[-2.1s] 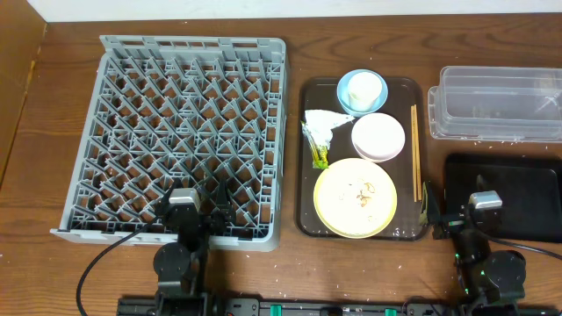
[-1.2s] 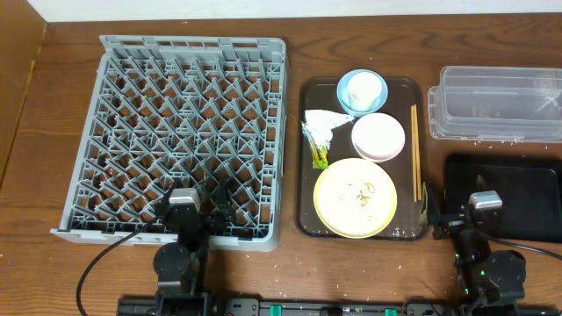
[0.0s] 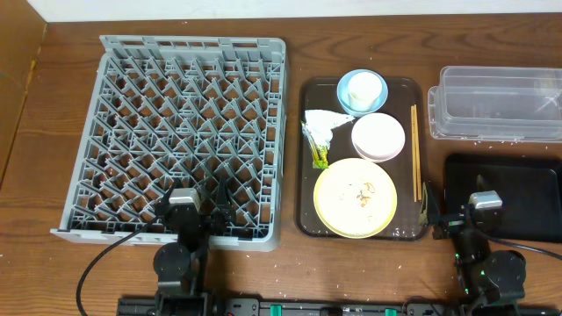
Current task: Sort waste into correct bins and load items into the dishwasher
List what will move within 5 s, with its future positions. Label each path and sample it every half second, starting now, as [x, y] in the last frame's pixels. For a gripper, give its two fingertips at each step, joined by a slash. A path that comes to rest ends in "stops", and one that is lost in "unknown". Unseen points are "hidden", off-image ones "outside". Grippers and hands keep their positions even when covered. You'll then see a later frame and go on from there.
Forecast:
left gripper: [175, 181]/[223, 181] [203, 178]/[246, 184] [221, 172]/[255, 189] [237, 165]/[261, 195] [253, 159]/[267, 201] [295, 151]/[306, 197] [332, 141]/[343, 186] [338, 123]/[354, 160] [335, 118]/[352, 154] [327, 118]/[345, 153] [324, 122]/[342, 157]

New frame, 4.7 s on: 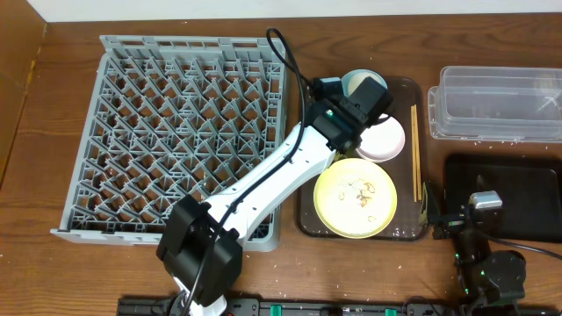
yellow-green snack wrapper: hidden hidden hidden [315, 147] [315, 147] [315, 147] [315, 147] [315, 147] [315, 147] [313, 143] [312, 121]
left gripper: [325, 118]/[342, 153] [324, 124]/[342, 159] [323, 126]/[342, 161] [237, 120]/[262, 162] [160, 166]/[192, 203] [131, 178]/[166, 210] [125, 181]/[162, 211] [122, 185]/[160, 214] [119, 189]/[158, 217] stops
right gripper: [425, 183]/[479, 176] [425, 183]/[479, 176] [425, 183]/[479, 176] [425, 183]/[479, 176] [425, 183]/[479, 176] [420, 205]/[455, 173] [389, 194]/[415, 163] [351, 173]/[373, 150] [313, 153]/[330, 138] [316, 147]/[324, 140] [320, 130]/[324, 126]

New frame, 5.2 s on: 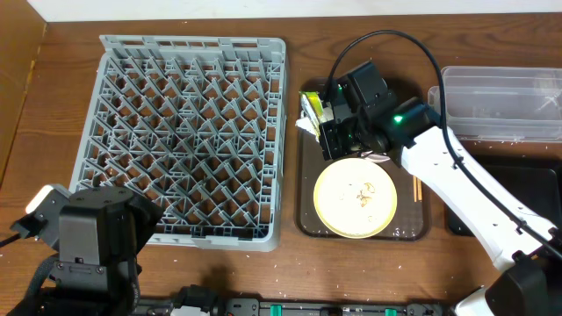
yellow-green snack wrapper: [312, 108] hidden [486, 87] [481, 108] [491, 113] stops
crumpled white napkin: [321, 127] [321, 127] [321, 127] [321, 127] [321, 127] [321, 127] [317, 126] [344, 89] [418, 101] [493, 114] [508, 117]
right gripper: [323, 121]/[327, 117] [424, 96]/[427, 92] [486, 84]/[487, 77] [446, 97]/[435, 65] [332, 114]/[328, 95] [320, 140]/[321, 116] [321, 129]/[322, 124] [367, 74]/[368, 68] [432, 69]/[431, 60] [496, 64]/[493, 51] [426, 81]/[419, 70]

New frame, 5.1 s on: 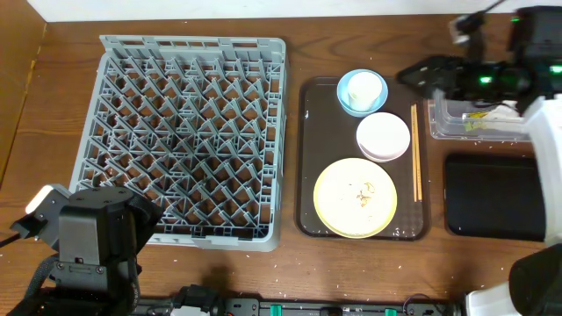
pale pink bowl: [383, 137] [383, 137] [383, 137] [385, 140] [358, 121] [285, 63] [220, 76] [176, 123] [194, 121] [214, 126] [214, 126]
right gripper: [406, 86]/[398, 75] [361, 116]/[366, 107] [354, 133]/[371, 127] [354, 145]/[368, 140] [336, 126]/[340, 122] [273, 77]/[271, 71] [214, 88]/[211, 82] [174, 129]/[172, 123] [195, 127]/[192, 118] [260, 83]/[251, 60] [335, 75]/[353, 67]

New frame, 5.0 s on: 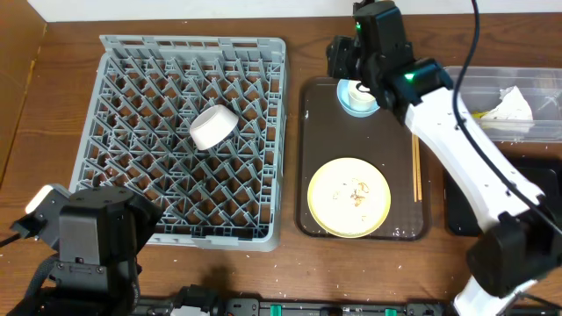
white cup: [364, 90] hidden hidden hidden [265, 70] [158, 154] [148, 171] [146, 174] [155, 169] [180, 165] [187, 164]
right gripper: [335, 75]/[353, 67] [338, 92]/[369, 84] [342, 95]/[366, 88] [336, 81]/[343, 74] [266, 80]/[261, 69] [161, 154]/[156, 148] [151, 170]/[146, 164] [151, 174]/[146, 168] [166, 172]/[160, 164] [195, 156]/[184, 140] [241, 132]/[233, 107]

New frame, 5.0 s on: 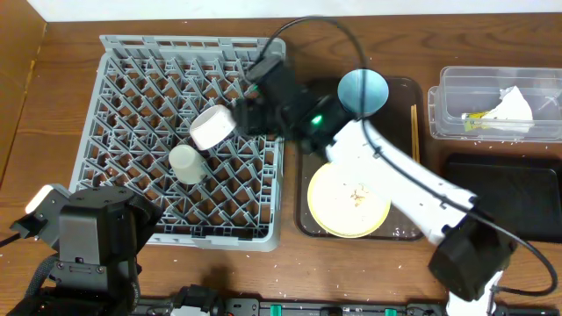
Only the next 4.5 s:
light blue bowl: [362, 93] [362, 93] [362, 93] [340, 87] [290, 92] [192, 151] [156, 195] [162, 205] [175, 208] [186, 206]
right gripper: [241, 132]/[233, 107] [324, 97]/[347, 86] [335, 104]/[350, 97] [325, 90]/[328, 82] [282, 89]/[278, 82] [188, 145]/[183, 139] [147, 184]/[142, 178] [152, 190]/[147, 184] [174, 190]/[163, 181] [208, 178]/[189, 160]

